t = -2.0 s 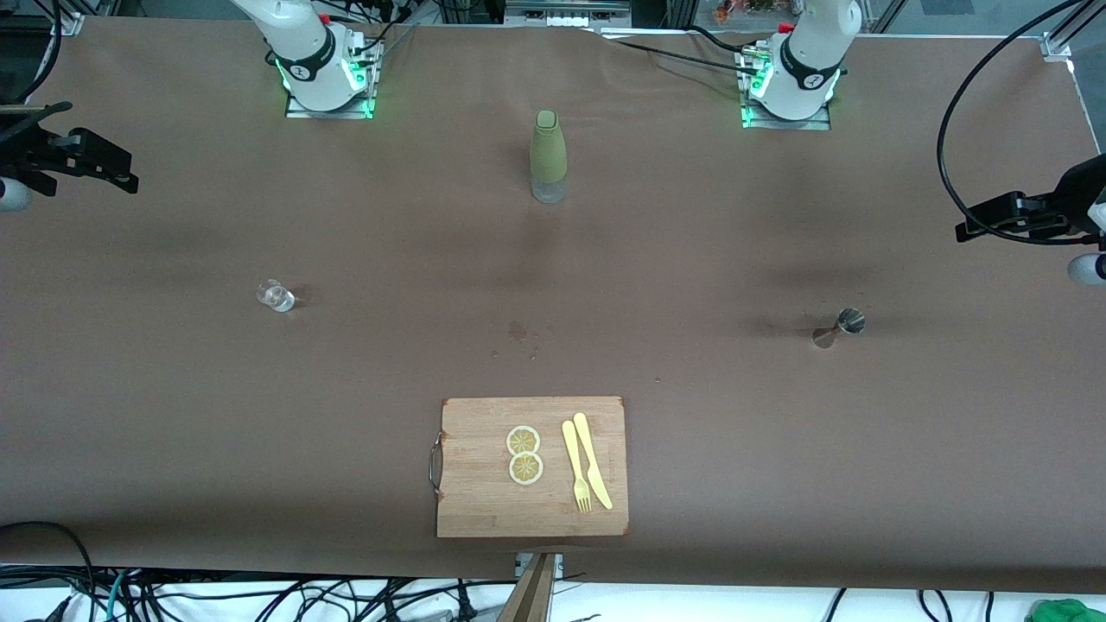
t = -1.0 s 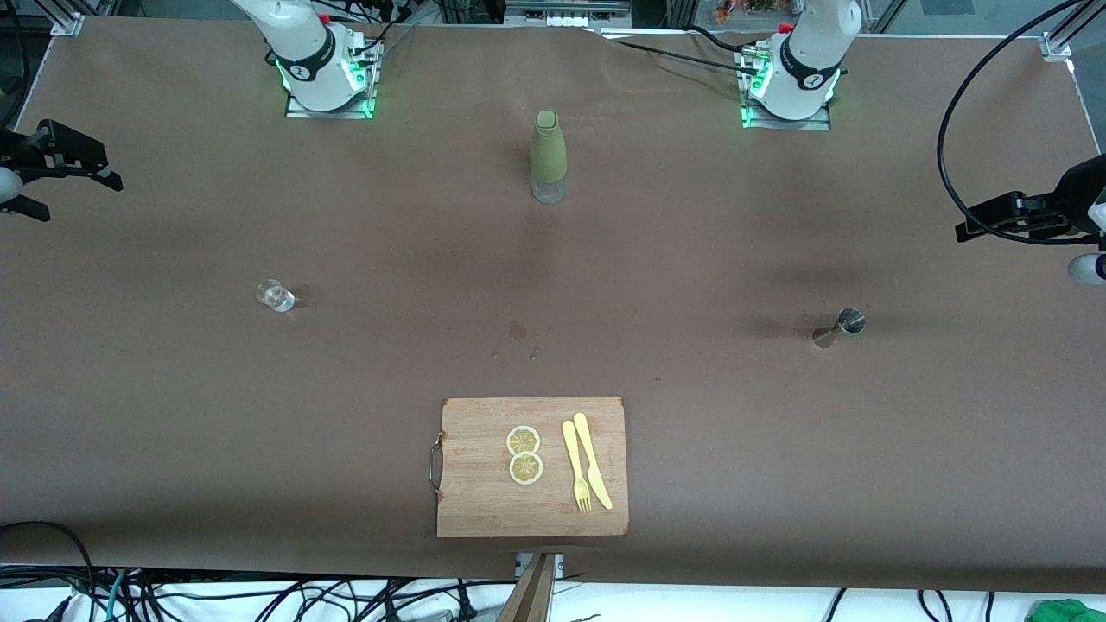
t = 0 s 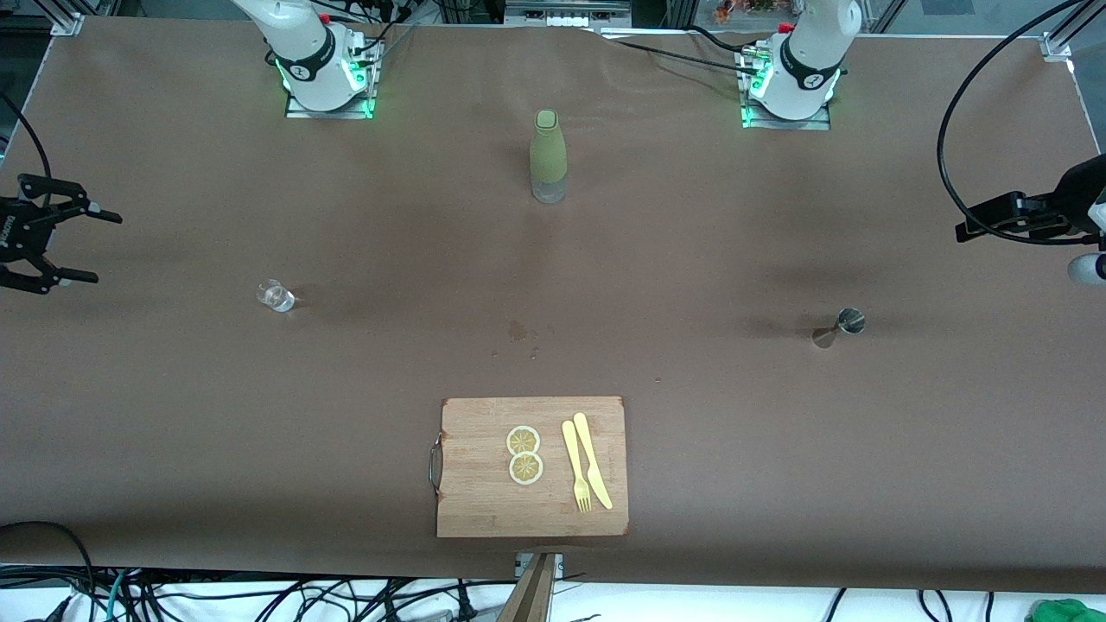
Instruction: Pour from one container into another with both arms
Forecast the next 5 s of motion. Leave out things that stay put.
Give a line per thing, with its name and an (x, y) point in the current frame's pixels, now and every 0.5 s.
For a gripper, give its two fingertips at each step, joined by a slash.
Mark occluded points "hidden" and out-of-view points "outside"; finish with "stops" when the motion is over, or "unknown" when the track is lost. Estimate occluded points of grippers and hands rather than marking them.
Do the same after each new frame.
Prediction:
robot's left gripper: (957, 234)/(1024, 234) (955, 235)/(1022, 234) (952, 233)/(1015, 233) (1003, 197)/(1048, 205) (1005, 189)/(1035, 208) (978, 215)/(996, 249) (953, 233)/(961, 278) (927, 252)/(932, 299) (905, 285)/(914, 333) (887, 309)/(900, 356) (863, 320)/(877, 365)
robot's right gripper: (97, 276)/(119, 221) (133, 296)/(146, 241) (166, 307)/(172, 252) (202, 315)/(203, 264) (232, 318)/(231, 270) (252, 323)/(252, 278) (260, 320)/(260, 276) (266, 320)/(265, 276) (272, 319)/(271, 279) (282, 313)/(281, 286) (282, 312)/(282, 287)

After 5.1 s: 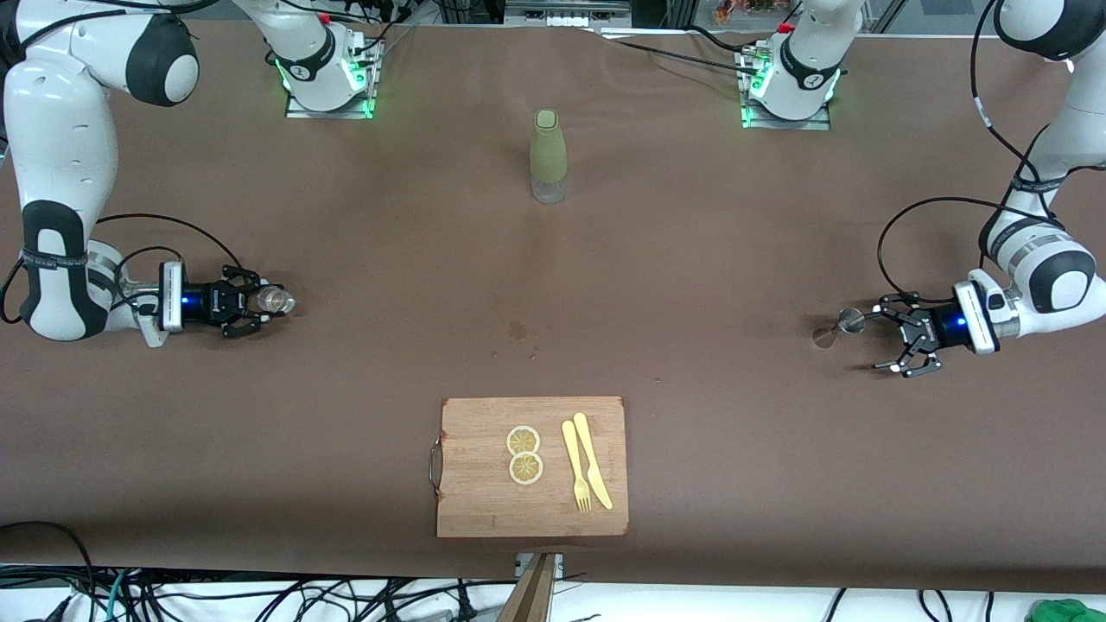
small clear glass cup: (276, 299) (274, 303) (274, 308) (281, 315) (299, 327) (323, 337) (351, 348) (386, 358) (414, 352) (438, 338) (449, 324)
metal jigger: (840, 328) (840, 328) (840, 330) (842, 334) (846, 339) (777, 349) (679, 344) (606, 324) (570, 306) (556, 298) (543, 287)
robot's left gripper: (860, 321)/(873, 366) (838, 323)/(852, 368) (823, 324)/(835, 364) (817, 338)/(819, 345) (821, 344)/(822, 349) (752, 353)/(753, 358) (650, 348)/(652, 353) (583, 327)/(584, 332) (550, 309)/(551, 314) (539, 306)/(540, 311) (527, 293)/(527, 297)
robot's right gripper: (283, 311)/(282, 288) (283, 311)/(282, 288) (276, 319)/(275, 295) (290, 327)/(288, 302) (308, 339)/(306, 314) (332, 349)/(331, 322) (361, 359)/(360, 332) (395, 373)/(397, 345) (422, 366)/(426, 339) (443, 352)/(449, 325) (452, 338)/(459, 312)

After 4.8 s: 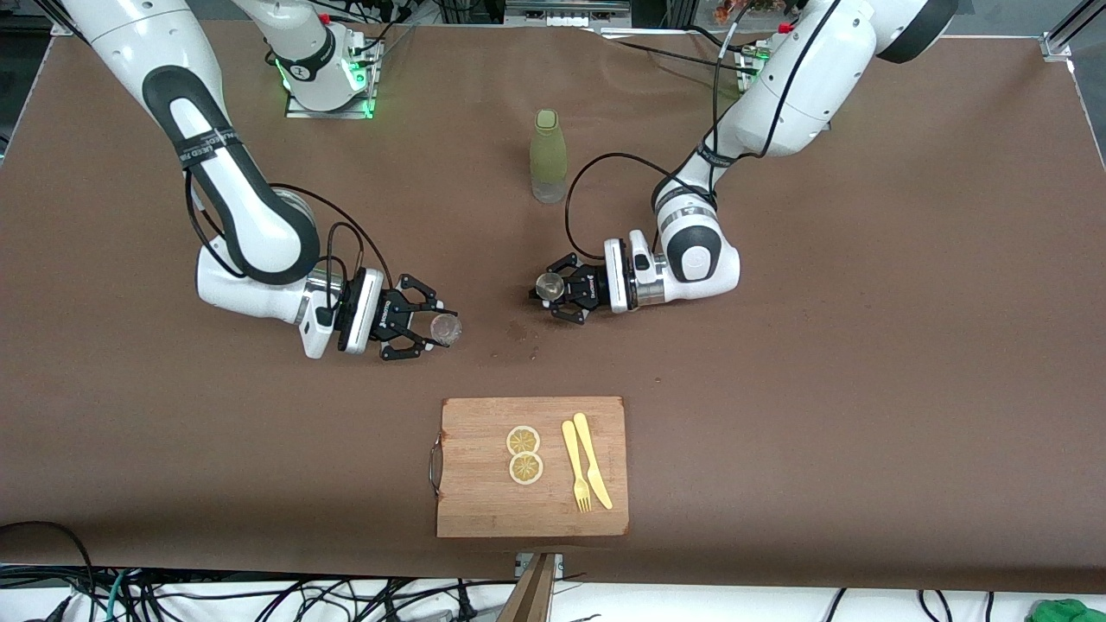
small clear glass cup: (446, 328) (453, 317) (469, 296) (474, 283) (477, 275) (484, 269) (492, 263) (496, 258) stops
robot's right gripper: (448, 343)/(455, 316) (453, 333)/(462, 307) (474, 310)/(483, 285) (477, 295)/(487, 270) (478, 289)/(490, 265) (483, 285)/(495, 262) (491, 278)/(504, 255) (496, 274)/(509, 251) stops

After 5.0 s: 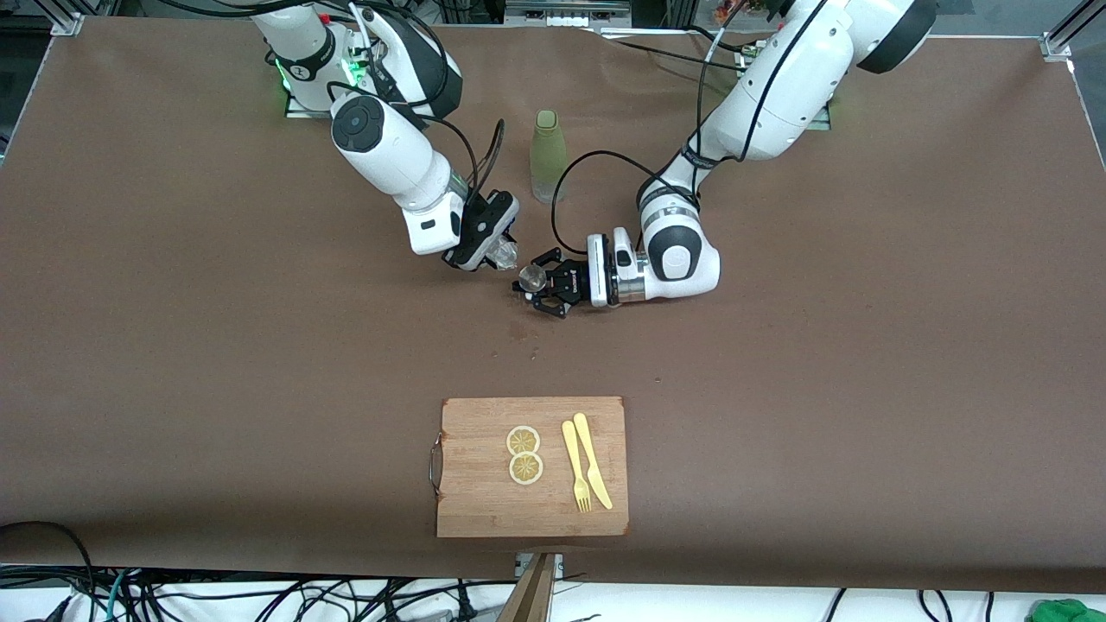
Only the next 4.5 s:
small clear glass cup: (501, 252) (500, 254) (500, 257) (490, 284) (476, 303) (464, 303) stops
metal jigger: (529, 280) (529, 281) (531, 284) (533, 287) (534, 289) (534, 290) (536, 291) (541, 295) (547, 300) (551, 304)
robot's left gripper: (512, 287)/(512, 291) (512, 287)/(512, 291) (515, 290)/(515, 295) (516, 294)/(516, 299) (517, 296)/(517, 300) (518, 297)/(518, 301) (518, 297)/(519, 301) (523, 302)/(524, 307) (526, 302)/(526, 306) (534, 312)/(535, 316)
robot's right gripper: (494, 265)/(510, 244) (489, 268)/(506, 247) (494, 258)/(512, 238) (490, 270)/(509, 250) (491, 290)/(512, 270) (481, 301)/(509, 277) (475, 315)/(515, 282) (476, 321)/(514, 289) (443, 326)/(480, 294) (410, 317)/(445, 282)

